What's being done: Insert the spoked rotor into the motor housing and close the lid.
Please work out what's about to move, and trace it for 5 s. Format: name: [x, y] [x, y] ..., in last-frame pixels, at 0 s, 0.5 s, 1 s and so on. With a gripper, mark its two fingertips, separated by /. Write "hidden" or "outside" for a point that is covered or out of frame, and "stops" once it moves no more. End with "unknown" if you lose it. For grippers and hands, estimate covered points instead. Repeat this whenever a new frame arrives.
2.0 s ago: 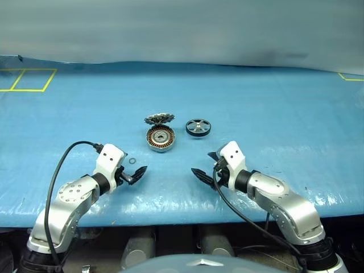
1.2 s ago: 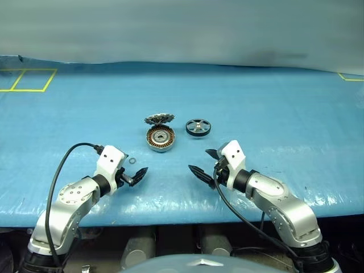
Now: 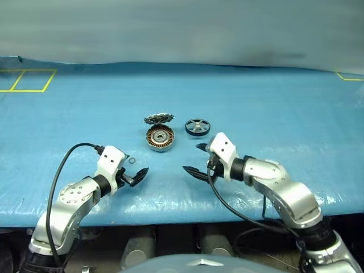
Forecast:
motor housing with copper coils: [160, 138] [160, 138] [159, 138] [159, 138] [158, 139] [163, 143] [171, 150] [174, 153] [175, 156] stops
round silver motor lid: [159, 119] [158, 119] [158, 119] [157, 119] [156, 119] [162, 122] [171, 130] [174, 131] [175, 136] stops
left gripper: [130, 156]/[149, 168] [129, 158]/[149, 171] [129, 161]/[149, 174] [129, 163]/[149, 176] [130, 162]/[150, 175] [131, 159]/[151, 172] [134, 156]/[154, 169] [135, 155]/[155, 168] [137, 156]/[156, 169] [139, 154]/[158, 167] [135, 151]/[154, 164]
right gripper: [183, 167]/[196, 146] [176, 161]/[184, 141] [169, 155]/[173, 136] [163, 150]/[164, 133] [159, 146]/[159, 139] [164, 150]/[164, 142] [172, 156]/[173, 149] [176, 160]/[176, 152] [177, 165]/[179, 153] [177, 172]/[180, 152] [181, 176]/[183, 155]

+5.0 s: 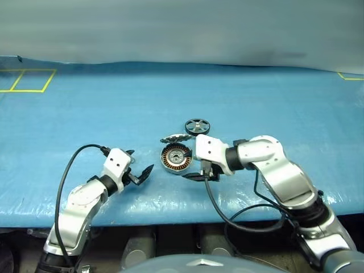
small metal washer: [132, 161] [132, 161] [132, 161] [132, 161] [135, 165] [153, 164] [171, 160] [180, 157] stops
left gripper: [135, 151]/[154, 164] [131, 152]/[150, 164] [128, 153]/[146, 163] [131, 156]/[144, 163] [135, 163]/[142, 166] [152, 162]/[156, 165] [169, 156]/[173, 161] [179, 155]/[182, 158] [181, 155]/[184, 158] [179, 157]/[182, 160] [176, 160]/[178, 162]
right gripper: [181, 176]/[183, 155] [191, 177]/[197, 161] [200, 177]/[211, 166] [202, 176]/[214, 166] [202, 174]/[214, 164] [202, 170]/[214, 161] [201, 172]/[214, 162] [202, 170]/[215, 162] [202, 170]/[216, 161] [202, 166]/[214, 159] [201, 161]/[210, 155]

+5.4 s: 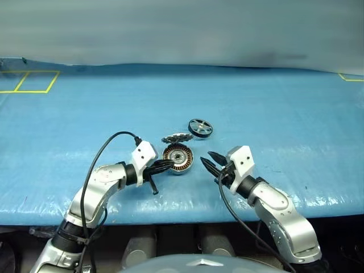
left gripper: [173, 162]/[175, 164] [166, 165]/[168, 167] [161, 168]/[163, 169] [158, 170]/[159, 172] [157, 172]/[158, 174] [156, 173]/[158, 174] [157, 173]/[158, 175] [158, 173]/[159, 175] [159, 174]/[160, 176] stops
right gripper: [200, 157]/[208, 152] [191, 157]/[194, 154] [181, 157]/[183, 155] [175, 157]/[176, 155] [177, 157]/[179, 155] [179, 157]/[181, 155] [191, 151]/[192, 148] [197, 135]/[197, 130] [198, 128]/[198, 124] stops

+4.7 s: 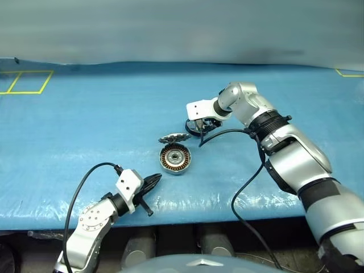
round silver motor lid: [175, 138] [173, 138] [172, 138] [173, 138] [176, 138] [177, 137] [177, 137] [177, 137] [178, 137] [179, 137] [182, 138]
spoked rotor: [197, 128] [197, 129] [196, 127] [209, 130] [233, 154] [209, 156] [185, 158] [180, 153] stops
right gripper: [196, 129]/[197, 124] [196, 129]/[196, 125] [196, 127]/[196, 124] [209, 131]/[209, 128] [233, 155]/[234, 150] [210, 159]/[211, 151] [187, 163]/[189, 151] [181, 158]/[185, 146] stops

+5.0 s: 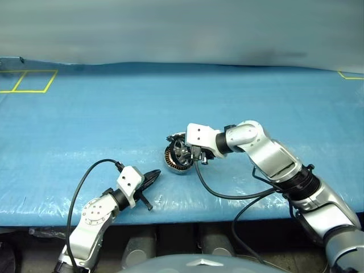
round silver motor lid: [182, 138] [181, 138] [176, 138] [176, 139] [177, 139] [177, 139] [177, 139] [175, 140] [172, 141] stops
spoked rotor: [182, 153] [177, 155] [177, 154] [175, 156] [179, 155] [179, 155] [180, 155] [178, 157] stops
right gripper: [184, 157]/[185, 147] [179, 158]/[181, 148] [178, 157]/[180, 147] [178, 160]/[180, 150] [180, 158]/[182, 148] [181, 158]/[183, 148] [181, 159]/[183, 148] [180, 161]/[182, 149] [179, 163]/[181, 150] [179, 168]/[182, 147] [179, 164]/[183, 147]

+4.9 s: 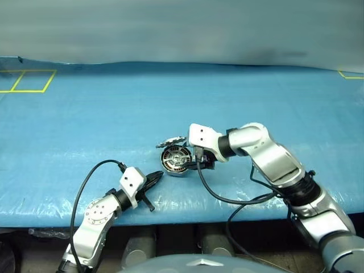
round silver motor lid: [171, 141] [171, 141] [171, 141] [171, 141] [171, 141] [174, 145] [176, 147] [177, 148] [177, 154] stops
left gripper: [163, 171]/[164, 173] [159, 170]/[160, 172] [150, 165]/[151, 167] [148, 133]/[150, 135] [158, 119]/[159, 121] [166, 137]/[166, 139] [170, 137]/[170, 139] [177, 135]/[177, 137] [182, 151]/[182, 153] [181, 158]/[180, 160] [180, 153]/[180, 155]
right gripper: [178, 166]/[183, 146] [181, 154]/[183, 152] [172, 158]/[173, 156] [172, 160]/[173, 157] [175, 166]/[176, 164] [182, 171]/[183, 168] [183, 169]/[184, 167] [185, 169]/[186, 167] [191, 168]/[193, 166] [194, 164]/[196, 162] [189, 158]/[195, 153]

